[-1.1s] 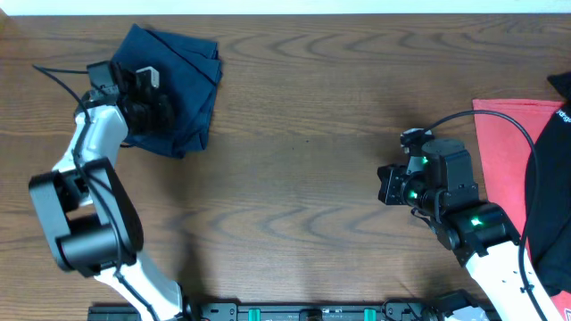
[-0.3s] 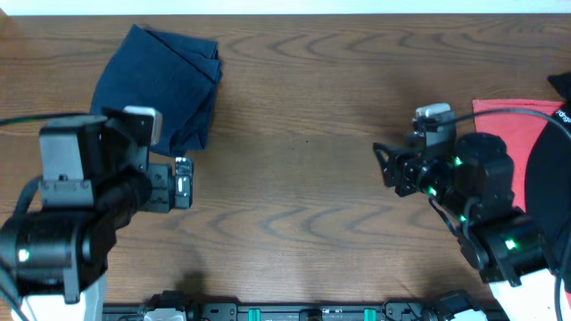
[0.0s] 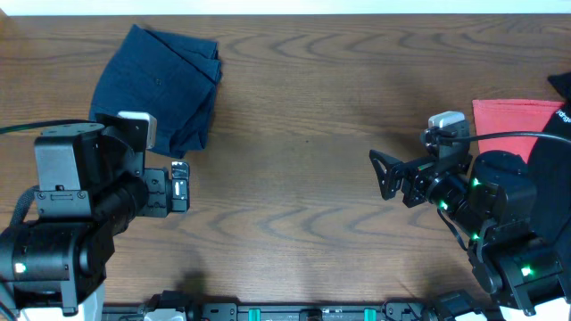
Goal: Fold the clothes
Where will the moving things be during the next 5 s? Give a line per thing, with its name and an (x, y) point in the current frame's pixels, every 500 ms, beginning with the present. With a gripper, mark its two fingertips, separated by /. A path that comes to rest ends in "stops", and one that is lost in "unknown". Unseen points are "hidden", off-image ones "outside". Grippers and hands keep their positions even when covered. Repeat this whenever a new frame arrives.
robot's left gripper: (129, 164)/(187, 170) (129, 164)/(187, 170) (129, 165)/(187, 170) (129, 165)/(187, 170) (129, 165)/(187, 170) (129, 165)/(187, 170) (127, 174)/(186, 179) (128, 158)/(188, 163) (144, 181)/(198, 185) (161, 181)/(209, 185) (162, 180)/(209, 183)
robot's right gripper: (372, 152)/(418, 136) (374, 162)/(420, 143) (429, 182)/(484, 175) (411, 192)/(459, 185) (406, 187)/(452, 179) stops

